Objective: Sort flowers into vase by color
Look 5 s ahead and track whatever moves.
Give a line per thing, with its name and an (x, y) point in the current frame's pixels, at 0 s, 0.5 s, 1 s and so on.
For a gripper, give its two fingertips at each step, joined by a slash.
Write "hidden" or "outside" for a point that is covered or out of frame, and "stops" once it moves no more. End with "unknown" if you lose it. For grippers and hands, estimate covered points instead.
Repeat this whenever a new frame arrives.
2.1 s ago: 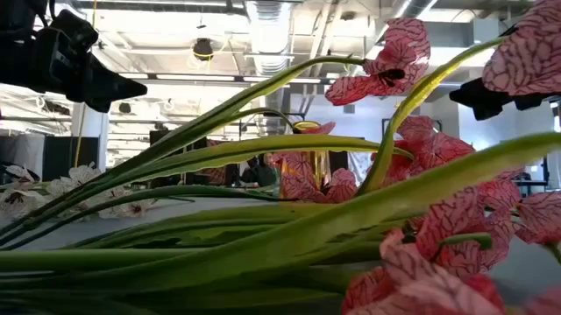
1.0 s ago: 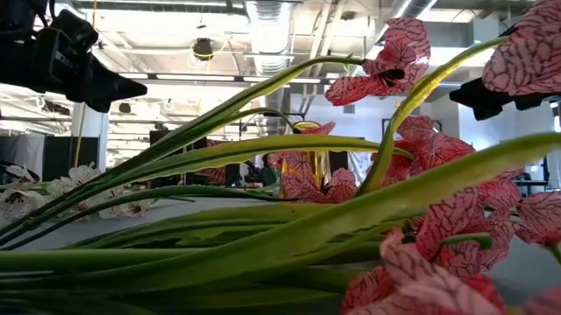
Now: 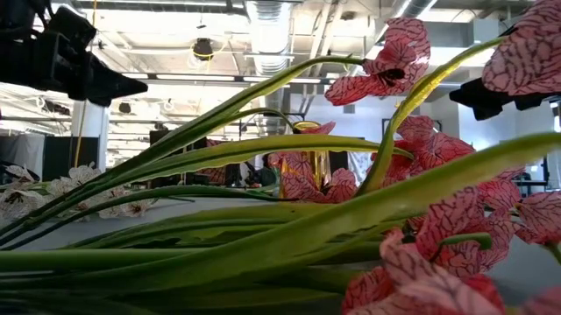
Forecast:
white flower bunch: hidden hidden hidden hidden hidden hidden hidden hidden hidden (399, 153) (374, 70)
robot's left gripper: (145, 91)/(145, 91) (148, 78)/(148, 78) (160, 38)/(160, 38) (206, 28)/(206, 28) (229, 81)/(229, 81) (225, 88)/(225, 87) (223, 93)/(222, 90) (222, 94)/(221, 92) (222, 95)/(222, 94) (220, 100)/(219, 100) (219, 101)/(219, 100)
robot's right gripper: (468, 92)/(457, 100) (463, 71)/(451, 77) (447, 39)/(441, 51) (425, 74)/(426, 86) (443, 88)/(450, 99) (444, 136)/(457, 142) (458, 183)/(482, 185) (455, 205)/(481, 209) (469, 225)/(489, 225) (436, 173)/(437, 174) (386, 82)/(388, 84)

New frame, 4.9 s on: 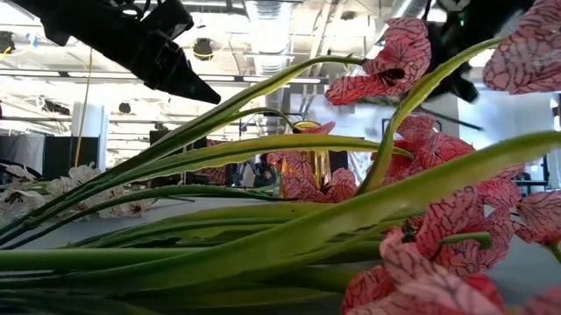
white flower bunch: (386, 94) (353, 18) (349, 14) (328, 17) (312, 25) (312, 21) (308, 26) (308, 28) (308, 31) (329, 37) (358, 37)
robot's left gripper: (219, 101)/(219, 101) (222, 97)/(223, 94) (224, 102)/(229, 99) (232, 80)/(235, 76) (233, 81)/(234, 74) (233, 88)/(232, 80) (231, 93)/(231, 85) (231, 96)/(231, 88) (230, 100)/(229, 92) stops
robot's right gripper: (399, 105)/(400, 106) (361, 41)/(361, 42) (346, 26)/(346, 27) (328, 2)/(327, 4) (311, 15)/(311, 17) (306, 29)/(305, 30) (300, 55)/(300, 56) (300, 58)/(299, 62) (302, 54)/(298, 70) (322, 66)/(314, 84) (368, 72)/(356, 90)

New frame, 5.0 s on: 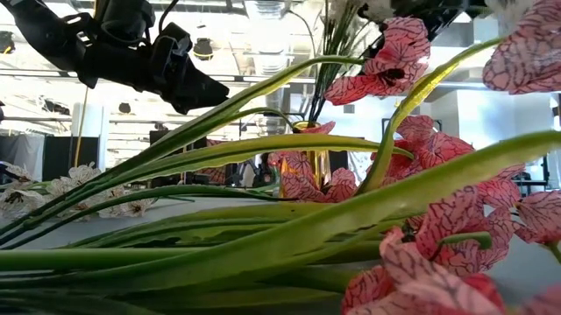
white flower bunch: (358, 37) (365, 49) (363, 58) (358, 62) stops
robot's left gripper: (229, 101)/(229, 93) (229, 101)/(229, 93) (229, 101)/(229, 93) (229, 102)/(228, 94) (229, 102)/(228, 94) (230, 100)/(229, 92) (228, 107)/(229, 98) (184, 135)/(194, 127) (160, 144)/(173, 135) (139, 196)/(154, 195) (150, 205)/(158, 204)
robot's right gripper: (368, 72)/(356, 90) (405, 68)/(393, 82) (414, 38)/(406, 48) outside/(405, 13) outside/(465, 4) outside/(558, 50) outside outside/(530, 76) (555, 77)/(495, 77) (531, 85)/(478, 83) (521, 89)/(471, 86)

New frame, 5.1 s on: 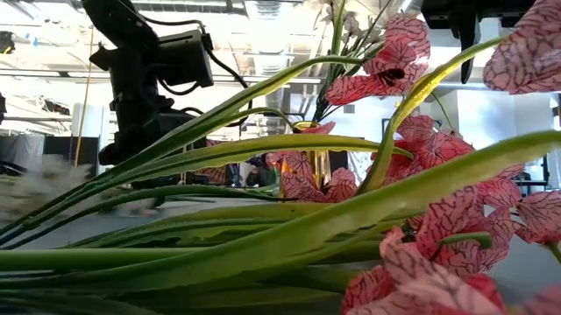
white flower bunch: (75, 190) (113, 159) (169, 102) (222, 34) (228, 13) (230, 7) (229, 4) (227, 2) hidden hidden hidden
robot's left gripper: (152, 205)/(156, 204) (195, 177)/(196, 177) (245, 89)/(245, 88) outside outside outside outside outside outside (239, 2)/outside (240, 14)/outside
robot's right gripper: (521, 89)/(471, 86) (523, 88)/(472, 85) (526, 82)/(476, 79) (461, 48)/(435, 31) outside outside outside (289, 2)/outside (292, 17)/(291, 15) outside outside

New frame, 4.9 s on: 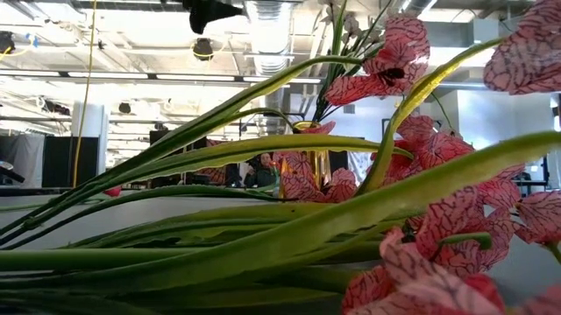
robot's left gripper: (241, 11)/outside outside outside outside outside outside outside outside (268, 12)/(268, 12) (293, 43)/(293, 43) (293, 47)/(293, 47)

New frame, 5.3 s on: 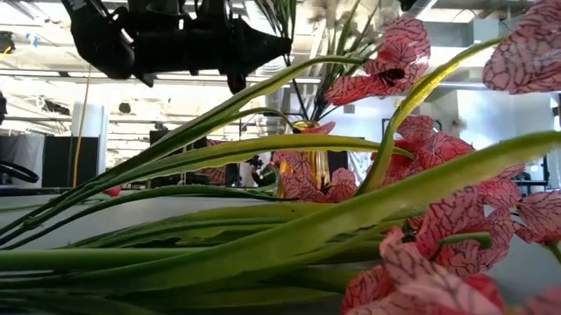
white flower bunch: (282, 28) (277, 23) (277, 23) (284, 27) (288, 37) (299, 44) (297, 48) (293, 51) stops
robot's left gripper: (290, 44)/(290, 44) (280, 24)/(280, 24) (282, 31)/(282, 31) (293, 50)/(293, 50) (292, 68)/(292, 68) (304, 88)/(304, 88) (301, 98)/(301, 97) (293, 96)/(292, 86) (242, 100)/(237, 90) (179, 137)/(173, 138) (181, 143)/(182, 145)

